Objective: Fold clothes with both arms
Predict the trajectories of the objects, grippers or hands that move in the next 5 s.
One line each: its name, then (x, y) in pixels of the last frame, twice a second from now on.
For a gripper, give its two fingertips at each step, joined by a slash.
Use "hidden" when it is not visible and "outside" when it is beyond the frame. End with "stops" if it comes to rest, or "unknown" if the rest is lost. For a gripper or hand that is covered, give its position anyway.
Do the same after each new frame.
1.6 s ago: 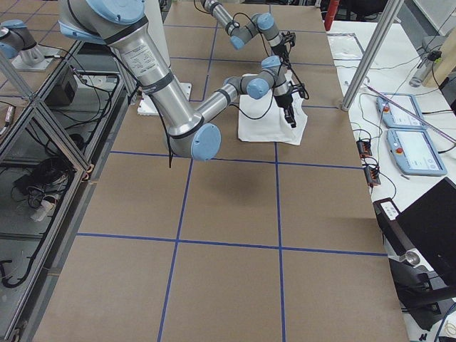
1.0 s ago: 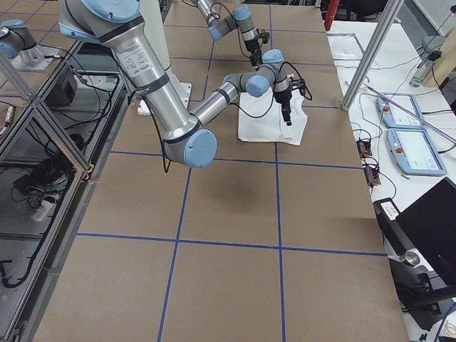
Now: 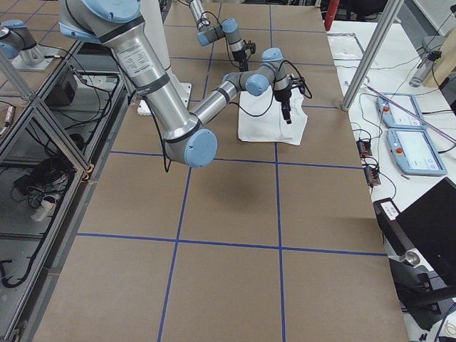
white shirt: (271, 110) (271, 110) (271, 110) (271, 110) (273, 93) (278, 87) (284, 86) stops
robot's left gripper: (248, 76)/(247, 80) (248, 75)/(247, 79) (247, 77)/(247, 78) (248, 76)/(248, 76) (271, 59)/(271, 59) (298, 55)/(298, 55) (304, 56)/(304, 57) (300, 50)/(296, 58) (297, 48)/(293, 57) stops
robot's right gripper: (289, 112)/(289, 124) (289, 111)/(290, 123) (289, 112)/(290, 123) (289, 112)/(289, 123) (288, 111)/(289, 123) (286, 109)/(287, 121) (284, 108)/(284, 120) (273, 103)/(269, 115) (266, 103)/(261, 113) (265, 107)/(260, 114) (263, 109)/(260, 114)

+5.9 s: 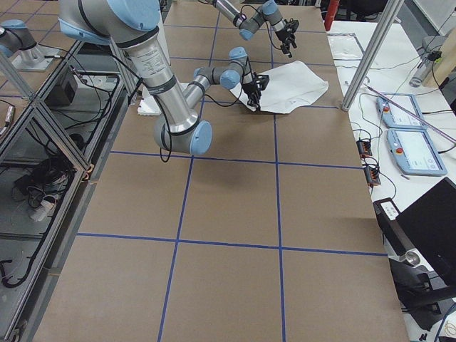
white shirt: (281, 88) (273, 93) (265, 98) (261, 99) stops
robot's right gripper: (257, 111)/(257, 111) (241, 113)/(241, 113) (223, 108)/(223, 108) (221, 104)/(220, 107) (231, 98)/(228, 108) (234, 97)/(234, 106) (232, 98)/(233, 105) (229, 103)/(229, 109) (225, 105)/(226, 111) (226, 107)/(227, 112) (227, 112)/(229, 116)

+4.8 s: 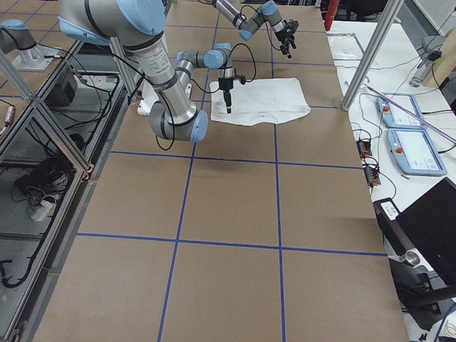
robot's left gripper: (295, 49)/(290, 58) (295, 49)/(290, 58) (295, 50)/(290, 58) (295, 49)/(290, 58) (282, 48)/(278, 54) (263, 48)/(257, 50) (254, 53)/(250, 56) (237, 68)/(235, 73) (221, 78)/(219, 84) (217, 80)/(214, 86) (216, 83)/(215, 86)
robot's right gripper: (227, 109)/(229, 113) (226, 118)/(229, 122) (225, 123)/(228, 128) (233, 112)/(236, 120) (234, 115)/(236, 128) (235, 113)/(236, 127) (234, 115)/(233, 129) (232, 115)/(230, 129) stops

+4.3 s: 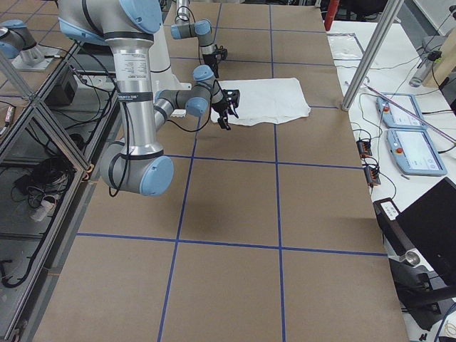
robot's right gripper: (232, 115)/(229, 129) (231, 116)/(229, 130) (231, 116)/(229, 130) (231, 116)/(229, 130) (231, 113)/(228, 127) (224, 105)/(217, 117) (220, 107)/(211, 119) (219, 108)/(210, 120) (218, 109)/(210, 119) (218, 110)/(212, 117) (216, 115)/(216, 115)

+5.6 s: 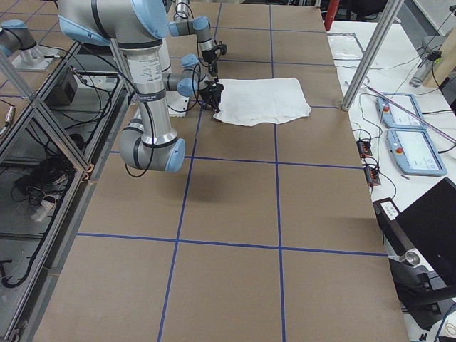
white shirt: (260, 101) (247, 99) (236, 97) (241, 98) (246, 99) (251, 100) (256, 101) stops
robot's left gripper: (217, 82)/(217, 82) (211, 69)/(211, 69) (210, 56)/(210, 56) (230, 58)/(230, 58) (256, 60)/(256, 60) (270, 73)/(270, 73) (271, 75)/(271, 76) (273, 73)/(272, 75) (270, 65)/(266, 73) stops
robot's right gripper: (219, 111)/(218, 111) (207, 93)/(206, 93) (203, 84)/(202, 84) (219, 83)/(218, 83) (241, 85)/(241, 85) (262, 94)/(262, 94) (269, 99)/(269, 100) (272, 95)/(271, 97) (272, 88)/(266, 99) (268, 94)/(263, 105) (267, 104)/(264, 109)

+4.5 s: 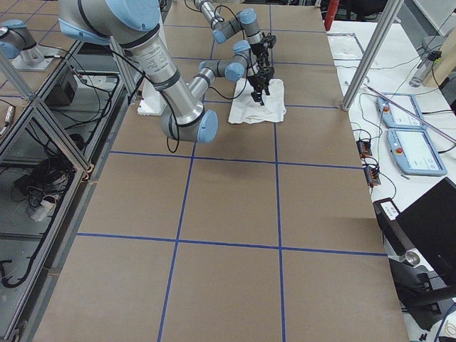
white shirt: (257, 101) (258, 102) (259, 102) (260, 103) (261, 103) (261, 103) (261, 103) (263, 102) (264, 100) stops
robot's left gripper: (268, 67)/(264, 75) (268, 66)/(264, 75) (268, 66)/(264, 74) (268, 66)/(263, 74) (269, 69)/(265, 77) (274, 78)/(273, 84) (278, 85)/(277, 89) (282, 83)/(282, 83) (281, 73)/(281, 73) (279, 68)/(278, 71) (280, 36)/(274, 43)
robot's right gripper: (268, 95)/(263, 105) (267, 104)/(264, 109) (270, 110)/(269, 110) (279, 113)/(278, 115) (284, 97)/(280, 106) (282, 99)/(280, 111) (280, 101)/(278, 114) (280, 101)/(278, 113) (280, 101)/(278, 113) (280, 102)/(278, 114) (281, 117)/(282, 130)

